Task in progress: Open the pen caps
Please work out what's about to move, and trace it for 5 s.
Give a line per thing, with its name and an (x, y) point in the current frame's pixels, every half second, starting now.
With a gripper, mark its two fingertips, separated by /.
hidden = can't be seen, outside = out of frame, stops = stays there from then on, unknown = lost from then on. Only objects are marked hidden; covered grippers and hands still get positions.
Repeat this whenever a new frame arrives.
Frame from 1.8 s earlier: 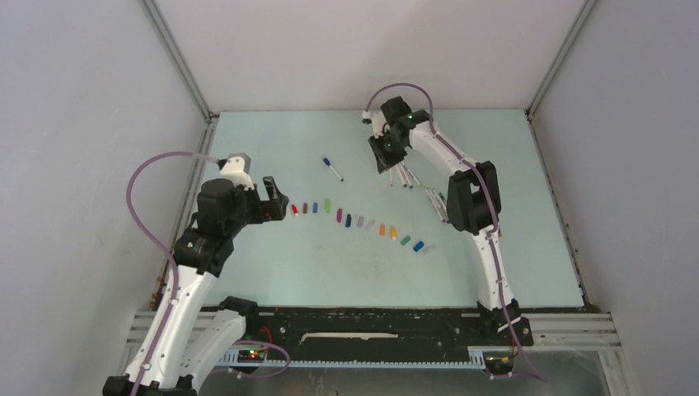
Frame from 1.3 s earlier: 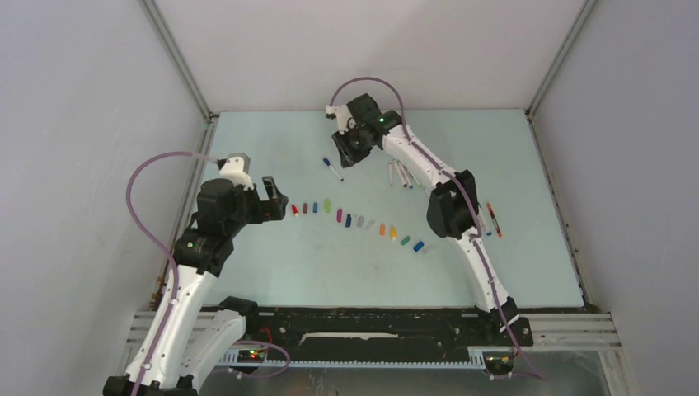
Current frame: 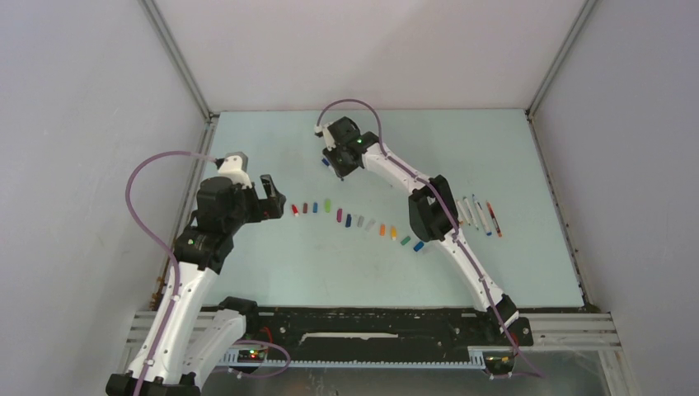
blue pen cap: (324, 162) (324, 165) (334, 173) (362, 186) (362, 182) (363, 177) (362, 176) (359, 183) stops
white pen body: (334, 172) (335, 173) (346, 181) (375, 195) (376, 192) (377, 188) (376, 189) (372, 196) stops
robot's left gripper: (252, 200)/(283, 197) (252, 200)/(283, 197) (252, 200)/(283, 197) (252, 200)/(283, 197) (252, 200)/(283, 197) (258, 199)/(287, 197) (306, 198)/(320, 192) (334, 189)/(345, 179) (351, 183)/(360, 175) (359, 180)/(359, 180) (360, 179)/(360, 179)
robot's right gripper: (338, 175)/(342, 173) (339, 177)/(341, 176) (351, 183)/(351, 183) (381, 200)/(381, 199) (379, 199)/(381, 197) (381, 198)/(381, 198) (380, 197)/(380, 197) (374, 205)/(374, 205) stops

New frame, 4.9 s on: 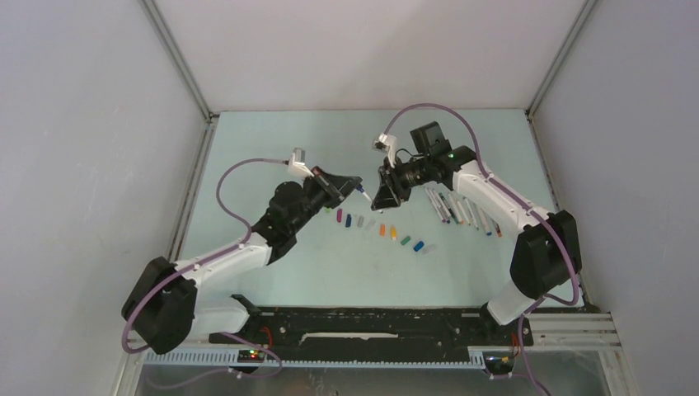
blue pen cap: (358, 188) (361, 187) (292, 136) (312, 176) (327, 193) (336, 193) (338, 197) stops
white pen body: (371, 201) (374, 201) (365, 214) (379, 204) (387, 199) (389, 198) (390, 198) (398, 192) (413, 182) (427, 170) (428, 164)
robot's left gripper: (360, 179)/(360, 179) (362, 177)/(362, 177) (285, 125)/(285, 125) (309, 161)/(309, 161) (335, 186)/(335, 186) (340, 187)/(341, 187) (337, 196)/(340, 196) (335, 195)/(341, 194) (328, 178)/(338, 176) (281, 190)/(305, 183) (268, 210)/(291, 201)
robot's right gripper: (371, 207)/(374, 202) (369, 207)/(369, 207) (362, 220)/(362, 220) (381, 204)/(381, 204) (383, 204)/(383, 204) (385, 202)/(385, 202) (386, 202)/(386, 202) (387, 201)/(387, 201) (395, 196)/(395, 196) (426, 175)/(426, 175) (426, 161)/(427, 160)

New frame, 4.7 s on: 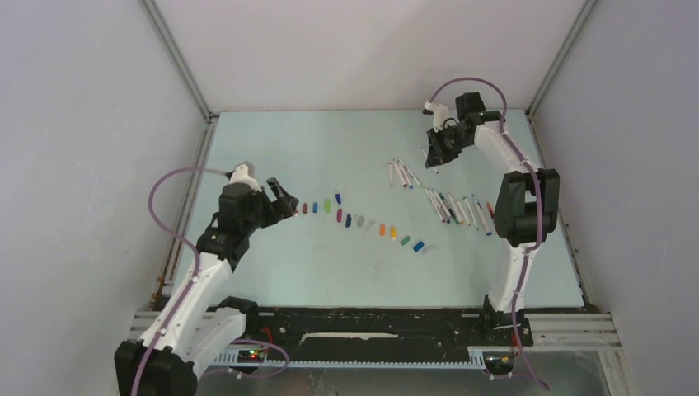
robot's left gripper: (272, 209)/(295, 199) (267, 210)/(290, 201) (268, 214)/(291, 204) (271, 214)/(294, 205) (269, 202)/(291, 193) (229, 174)/(259, 165) (216, 181)/(249, 174) (215, 184)/(248, 177) (216, 187)/(249, 179) (218, 190)/(251, 183) (220, 191)/(252, 184)
robot's right gripper: (428, 165)/(428, 165) (424, 167)/(425, 167) (421, 173)/(424, 172) (424, 170)/(428, 168) (447, 171)/(458, 164) (489, 177)/(521, 165) (493, 175)/(527, 168) (497, 176)/(532, 173) stops

